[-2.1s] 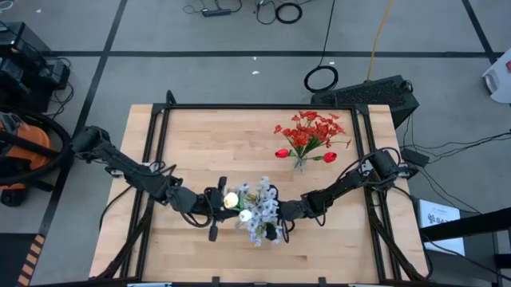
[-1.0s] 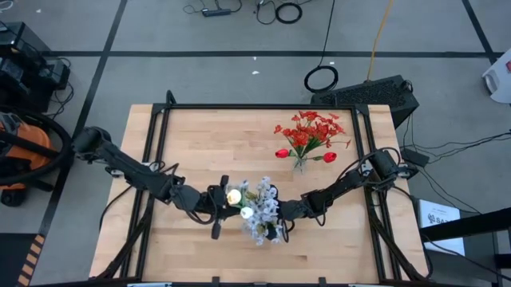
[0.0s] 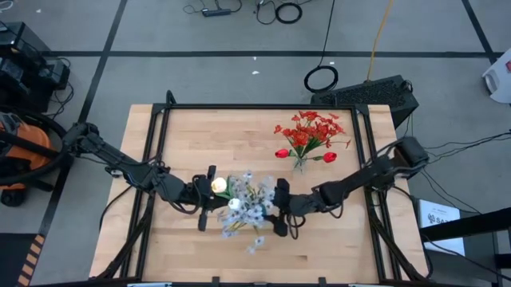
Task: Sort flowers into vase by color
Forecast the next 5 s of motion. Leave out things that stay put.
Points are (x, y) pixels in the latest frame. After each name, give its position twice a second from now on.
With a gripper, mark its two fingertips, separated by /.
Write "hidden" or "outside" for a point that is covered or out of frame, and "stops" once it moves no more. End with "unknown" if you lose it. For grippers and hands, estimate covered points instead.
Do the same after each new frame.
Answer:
cream tulip: (227, 193) (227, 193) (227, 193) (227, 192) (225, 191) (221, 187) (217, 181) (207, 177) (196, 173) (198, 181) (210, 197)
robot's left gripper: (237, 202)/(237, 202) (237, 201)/(237, 201) (237, 200)/(237, 200) (237, 200)/(237, 200) (235, 198)/(235, 198) (232, 195)/(232, 195) (232, 193)/(232, 193) (228, 188)/(228, 188) (207, 174)/(207, 174) (218, 195)/(218, 195) (233, 211)/(233, 211)
robot's right gripper: (258, 217)/(260, 201) (256, 217)/(257, 201) (244, 223)/(245, 206) (244, 217)/(245, 210) (245, 213)/(245, 213) stops

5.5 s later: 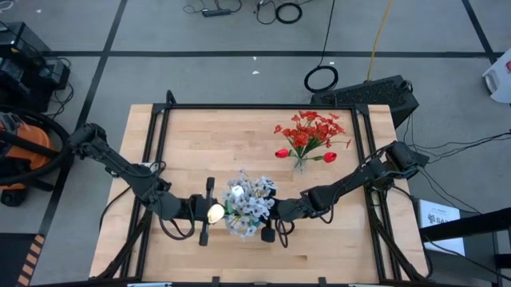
cream tulip: (221, 214) (227, 214) (235, 214) (236, 213) (238, 209) (239, 209) (238, 210) (235, 210) stops
robot's left gripper: (239, 213)/(239, 213) (242, 215)/(242, 215) (245, 217)/(245, 217) (245, 215)/(245, 215) (244, 214)/(244, 214) (246, 216)/(246, 216) (246, 213)/(246, 217) (240, 211)/(240, 218) (217, 207)/(215, 214) (209, 195)/(207, 202) (208, 173)/(207, 179)
robot's right gripper: (245, 212)/(245, 211) (244, 211)/(244, 210) (246, 220)/(246, 215) (256, 218)/(255, 210) (262, 223)/(261, 215) (264, 222)/(264, 214) (273, 228)/(273, 220) (273, 229)/(273, 221) (282, 229)/(283, 223) (289, 239)/(289, 239) (286, 240)/(286, 240)

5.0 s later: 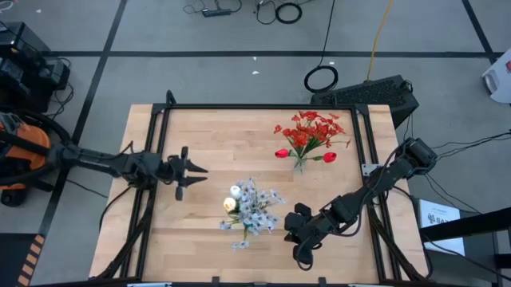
robot's left gripper: (208, 173)/(207, 179) (200, 167)/(200, 173) stops
robot's right gripper: (286, 240)/(286, 240) (289, 226)/(289, 226) (292, 213)/(292, 213) (316, 198)/(316, 198) (321, 181)/(321, 181) (323, 176)/(323, 176) (320, 170)/(320, 170) stops

